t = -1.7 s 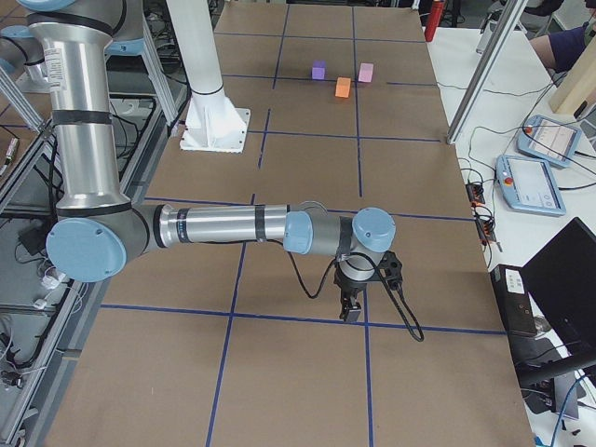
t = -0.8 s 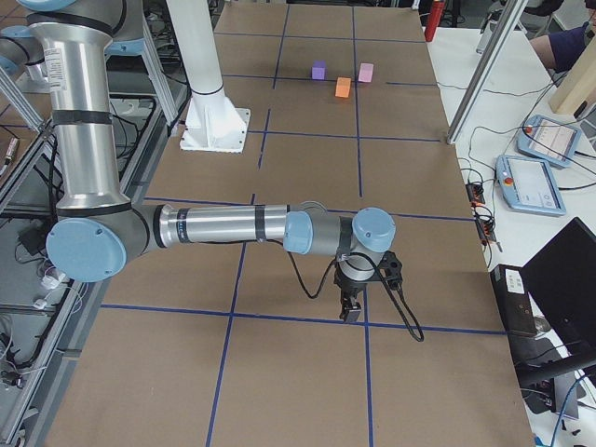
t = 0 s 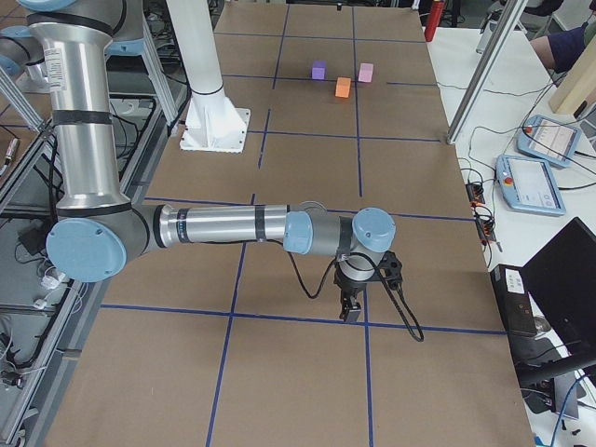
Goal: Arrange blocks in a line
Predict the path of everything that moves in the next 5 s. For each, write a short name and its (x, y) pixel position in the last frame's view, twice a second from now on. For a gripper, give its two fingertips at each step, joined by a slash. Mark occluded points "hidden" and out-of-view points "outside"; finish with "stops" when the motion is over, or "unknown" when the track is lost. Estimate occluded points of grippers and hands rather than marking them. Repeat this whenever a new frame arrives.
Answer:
orange block: (343, 88) (343, 88) (343, 88) (343, 88) (343, 88) (343, 88) (343, 88) (343, 88) (343, 88) (347, 81) (351, 68)
robot's left gripper: (334, 8)/(333, 14) (343, 30)/(342, 37) (340, 57)/(337, 64) (338, 69)/(336, 77) (339, 74)/(339, 83) (337, 79)/(337, 88) (335, 83)/(336, 92) (337, 85)/(338, 94) (336, 87)/(337, 96) (340, 85)/(340, 91) (347, 66)/(347, 71)

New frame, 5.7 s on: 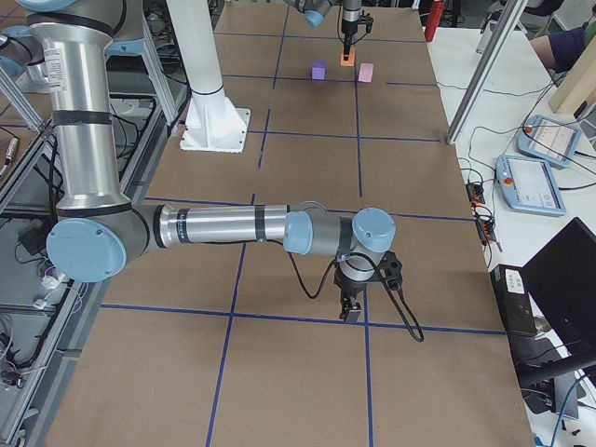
orange block: (347, 57) (346, 60) (345, 63) (345, 66) (343, 68) stops
robot's left gripper: (342, 58)/(341, 64) (339, 61)/(338, 67) (339, 64)/(338, 70) (338, 67)/(337, 72) (337, 70)/(336, 75) (336, 72)/(335, 77) (335, 72)/(334, 78) (335, 70)/(334, 78) (337, 68)/(335, 76) (341, 57)/(340, 66) (352, 33)/(352, 42)

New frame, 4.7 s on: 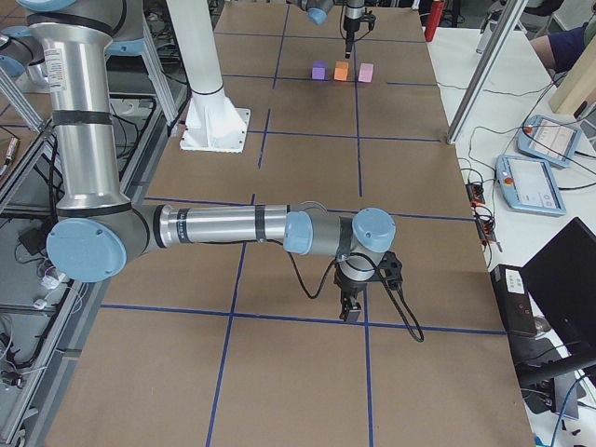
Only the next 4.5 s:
robot's left gripper: (343, 51)/(342, 61) (354, 23)/(355, 32) (338, 13)/(337, 20) (326, 9)/(327, 14) outside/(330, 3) outside/(327, 1) outside/(327, 1) outside/(328, 1) outside outside

